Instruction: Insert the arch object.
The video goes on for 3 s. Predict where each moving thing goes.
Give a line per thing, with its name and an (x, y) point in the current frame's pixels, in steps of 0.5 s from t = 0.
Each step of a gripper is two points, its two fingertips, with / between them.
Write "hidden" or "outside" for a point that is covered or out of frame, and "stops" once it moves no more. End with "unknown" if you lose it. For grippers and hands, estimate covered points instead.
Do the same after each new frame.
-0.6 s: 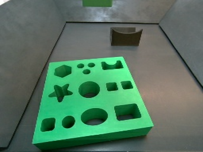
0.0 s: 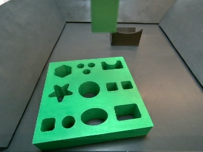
green arch block: (105, 11) (115, 35) (118, 48) (112, 50) (109, 53) (108, 58) (108, 60)
green board with shaped holes: (91, 102) (91, 102) (91, 102) (88, 101) (86, 100) (84, 98) (83, 96)
robot gripper: outside (105, 34)/(133, 33) (105, 43)/(133, 42) (99, 46)/(126, 44) (97, 50)/(123, 48) (97, 55)/(121, 54) (96, 58)/(120, 57)

